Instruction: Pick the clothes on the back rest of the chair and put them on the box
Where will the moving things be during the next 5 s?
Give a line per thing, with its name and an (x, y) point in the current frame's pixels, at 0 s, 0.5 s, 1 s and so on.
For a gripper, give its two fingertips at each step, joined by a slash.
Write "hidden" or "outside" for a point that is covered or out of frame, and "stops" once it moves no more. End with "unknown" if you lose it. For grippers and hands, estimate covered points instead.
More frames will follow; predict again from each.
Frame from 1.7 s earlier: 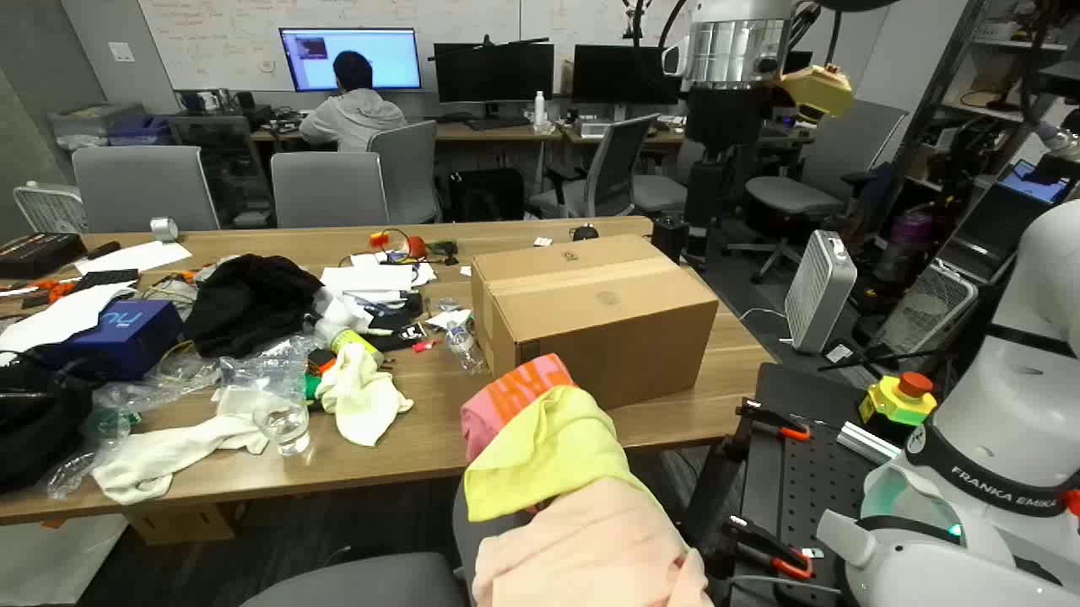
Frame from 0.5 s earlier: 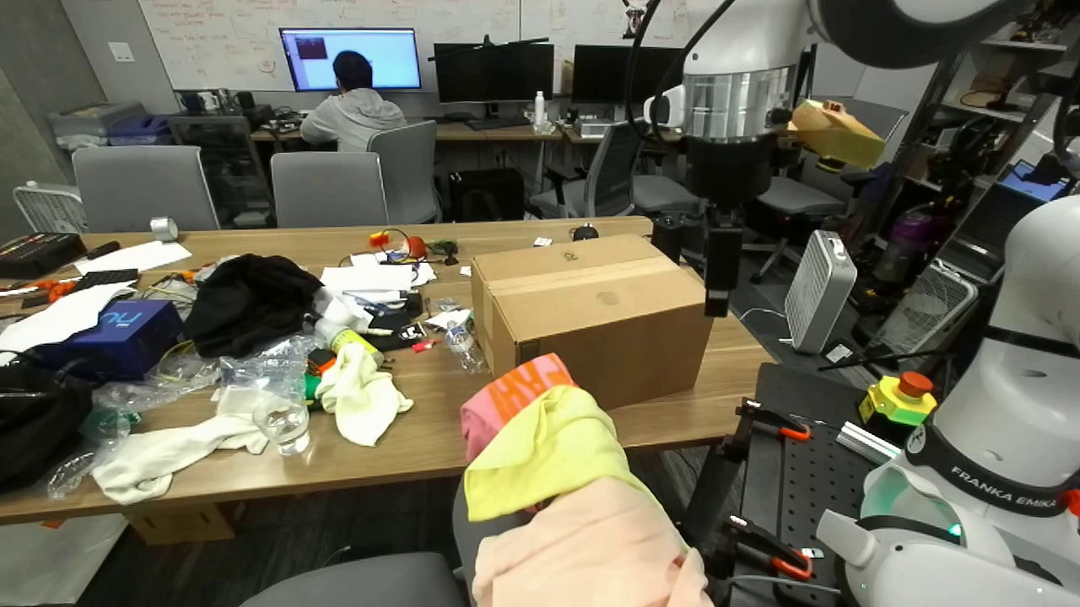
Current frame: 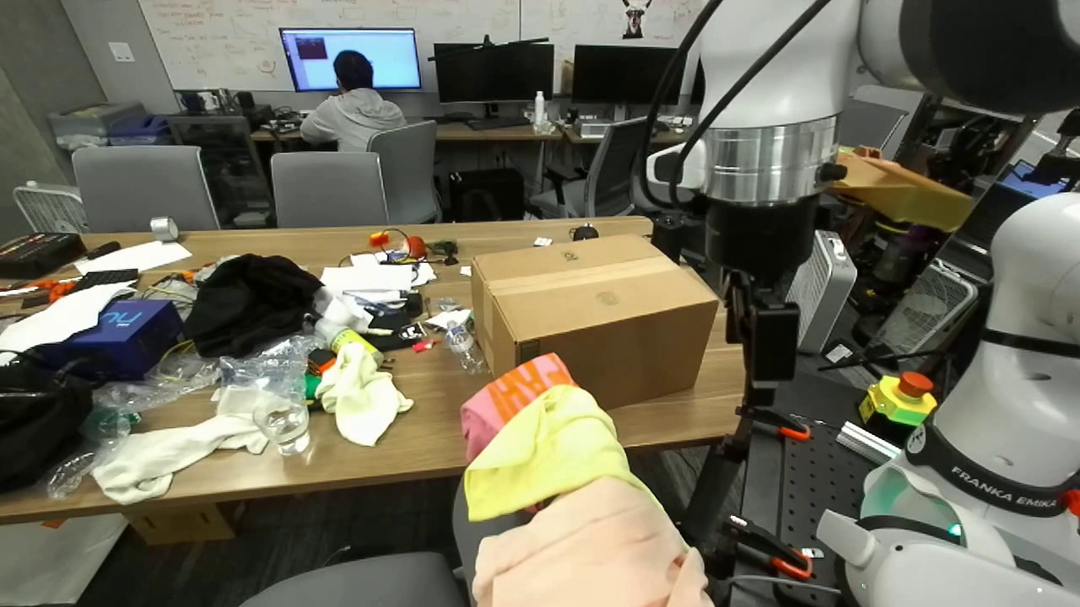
peach shirt: (589, 556) (589, 556) (589, 556) (589, 556) (589, 556) (589, 556) (587, 556) (584, 556) (576, 554) (542, 510) (466, 330)
gripper: (734, 338)/(753, 395) (756, 397)/(799, 476) (718, 454)/(767, 550) (688, 532)/outside (670, 575)/outside (653, 552)/outside (639, 539)/outside (629, 566)/(635, 593) (597, 569)/(597, 575) (507, 430)/(505, 434) (441, 163)/(438, 164)

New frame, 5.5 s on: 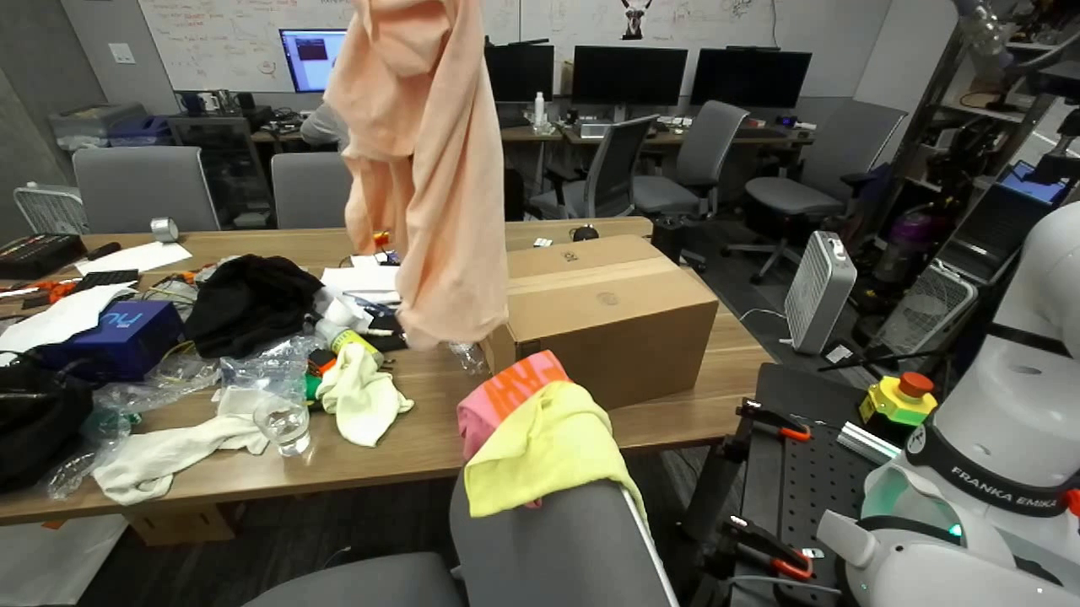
peach shirt: (429, 160) (548, 98) (596, 112) (632, 140) (644, 169) (634, 207) (625, 246) (621, 261) stops
gripper: outside outside outside (653, 38)/(651, 39) (669, 54)/(656, 57) (658, 89)/(618, 103) (649, 160)/(604, 191) (672, 258)/(646, 309) (672, 375)/(678, 453) (660, 455)/(684, 550) (603, 460)/(619, 551)

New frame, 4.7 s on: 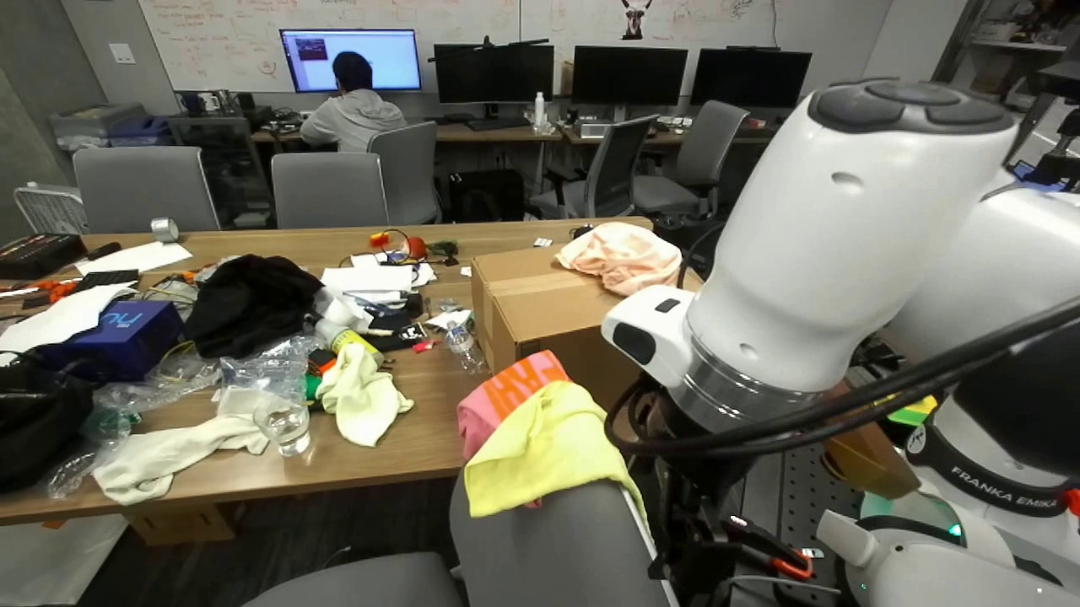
yellow cloth: (547, 450) (547, 450) (547, 450) (545, 445) (538, 438) (547, 443) (523, 406) (475, 276) (482, 199) (517, 148) (552, 98)
pink cloth with orange letters: (515, 411) (515, 411) (515, 411) (510, 408) (503, 403) (510, 408) (518, 405) (467, 334) (475, 274) (511, 220) (547, 165)
gripper: (636, 472)/(658, 568) (585, 431)/(595, 514) (581, 410)/(585, 485) (587, 414)/(586, 485) (579, 420)/(576, 455) (565, 430)/(565, 430) (501, 362)/(501, 362) (456, 220)/(456, 220) (454, 138)/(454, 138) (493, 79)/(493, 79) (562, 55)/(562, 55)

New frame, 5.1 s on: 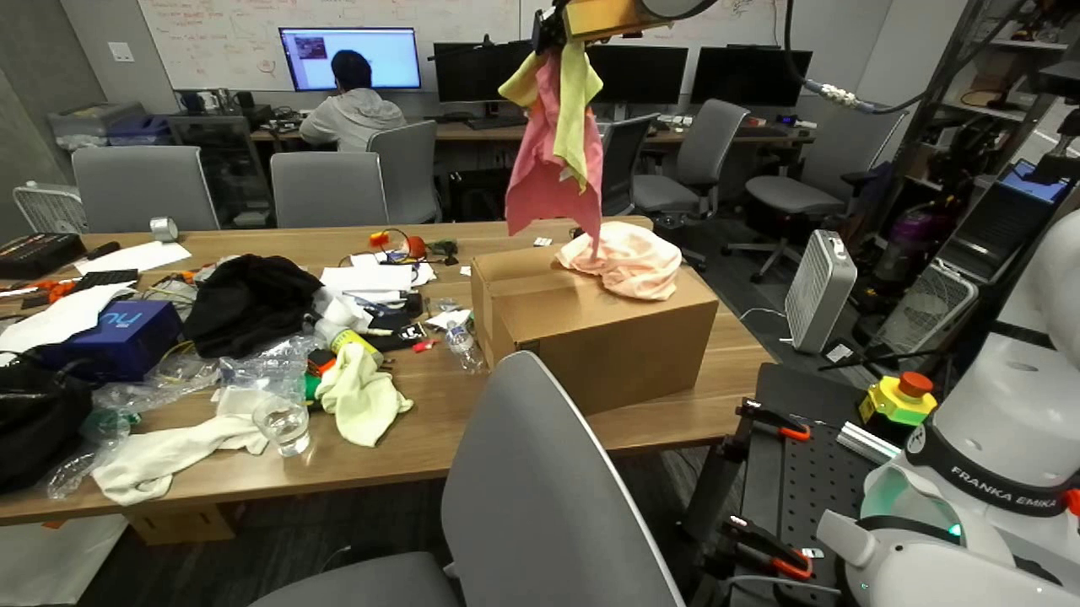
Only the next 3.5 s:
yellow cloth: (560, 96) (599, 103) (613, 133) (606, 255) stops
pink cloth with orange letters: (553, 164) (592, 169) (610, 191) (624, 255) stops
gripper: (570, 54)/(570, 54) (615, 58)/(615, 58) (632, 65)/(620, 68) (642, 64)/(604, 76) (621, 107)/(577, 126) (637, 140)/(602, 162) (670, 139)/(648, 153) (713, 149)/(692, 162)

